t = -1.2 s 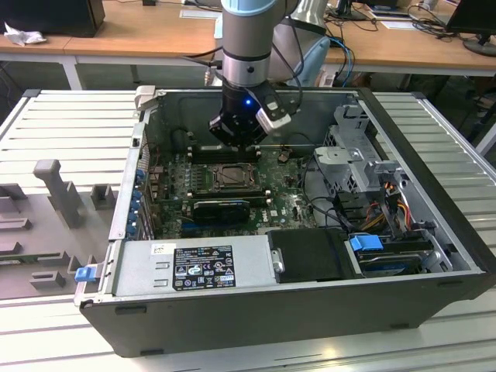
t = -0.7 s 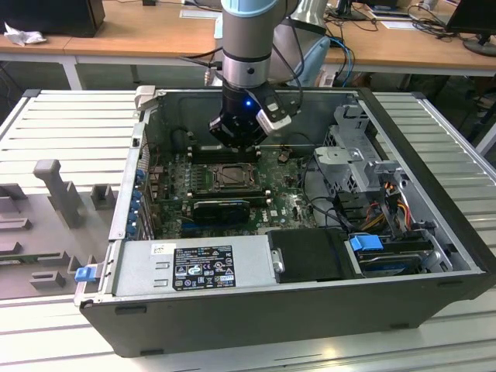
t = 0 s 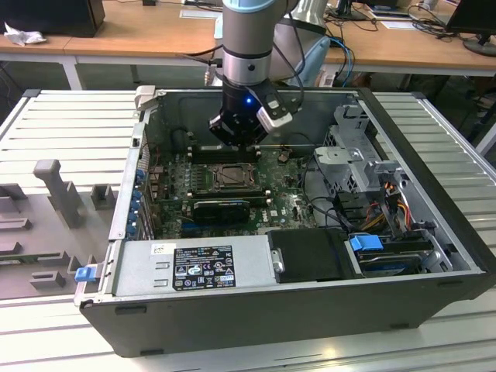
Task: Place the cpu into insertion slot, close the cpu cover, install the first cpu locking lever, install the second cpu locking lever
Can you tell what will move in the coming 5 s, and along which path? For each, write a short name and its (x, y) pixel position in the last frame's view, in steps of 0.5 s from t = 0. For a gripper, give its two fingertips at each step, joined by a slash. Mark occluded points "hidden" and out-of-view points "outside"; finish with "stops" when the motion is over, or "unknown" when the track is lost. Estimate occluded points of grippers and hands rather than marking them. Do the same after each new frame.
gripper: (241, 160)/(241, 160) (242, 157)/(241, 157) (242, 162)/(242, 162) (243, 164)/(242, 164) (243, 162)/(243, 162) (244, 166)/(243, 166) (245, 169)/(244, 169) (245, 170)/(245, 170) (246, 177)/(246, 177) (247, 183)/(247, 183) (244, 179)/(243, 179)

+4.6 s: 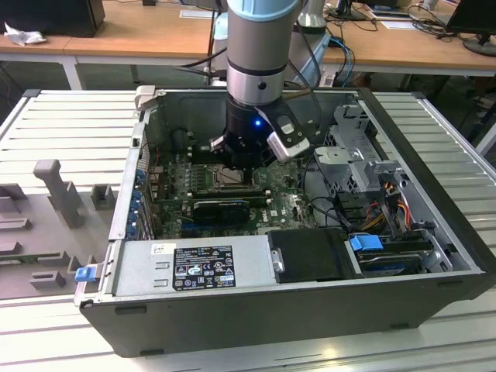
gripper: (247, 183)/(247, 183) (241, 180)/(241, 180) (230, 182)/(230, 183) (227, 183)/(226, 183) (221, 184)/(221, 184) (220, 187)/(220, 188) (219, 188)/(219, 188) (215, 189)/(214, 189) (213, 190)/(213, 190) (211, 188)/(210, 188) (210, 182)/(210, 182)

